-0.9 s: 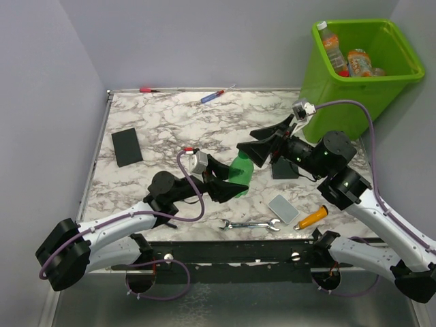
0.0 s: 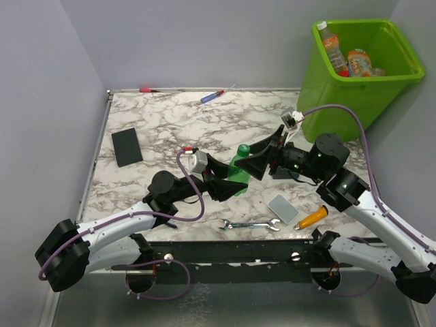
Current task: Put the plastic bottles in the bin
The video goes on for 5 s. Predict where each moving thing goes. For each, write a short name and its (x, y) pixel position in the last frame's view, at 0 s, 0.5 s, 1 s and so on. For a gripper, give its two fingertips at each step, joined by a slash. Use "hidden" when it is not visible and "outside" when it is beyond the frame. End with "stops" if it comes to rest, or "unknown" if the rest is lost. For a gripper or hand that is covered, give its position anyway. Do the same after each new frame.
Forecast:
green plastic bottle: (239, 171) (262, 145) (285, 119) (308, 90) (331, 58) (343, 48) (351, 59) (356, 65) stops
robot's left gripper: (243, 170)/(247, 182) (242, 170)/(246, 182) (222, 154)/(237, 175) (179, 139)/(204, 147) (181, 141)/(206, 148) (184, 143)/(209, 150) (190, 144)/(214, 152) (191, 144)/(215, 152) (189, 144)/(213, 152) (179, 142)/(206, 146) (159, 152)/(185, 148)
robot's right gripper: (235, 161)/(245, 148) (235, 152)/(237, 148) (254, 126)/(259, 122) (351, 20)/(361, 23) (377, 7)/(383, 13) (351, 35)/(357, 39) (370, 45)/(383, 57) (363, 34)/(382, 51) (344, 3)/(370, 19) (262, 59)/(291, 58) (285, 132)/(309, 139)

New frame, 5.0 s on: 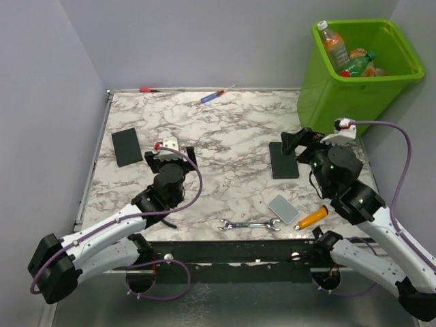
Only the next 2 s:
robot's left gripper: (162, 152)/(189, 149) (136, 167)/(159, 161) (131, 163)/(152, 154) (130, 159)/(153, 153) (134, 157)/(156, 152)
robot's right gripper: (283, 132)/(307, 138) (302, 159)/(326, 166) (322, 154)/(343, 166) (308, 149)/(331, 154) (308, 146)/(331, 151)

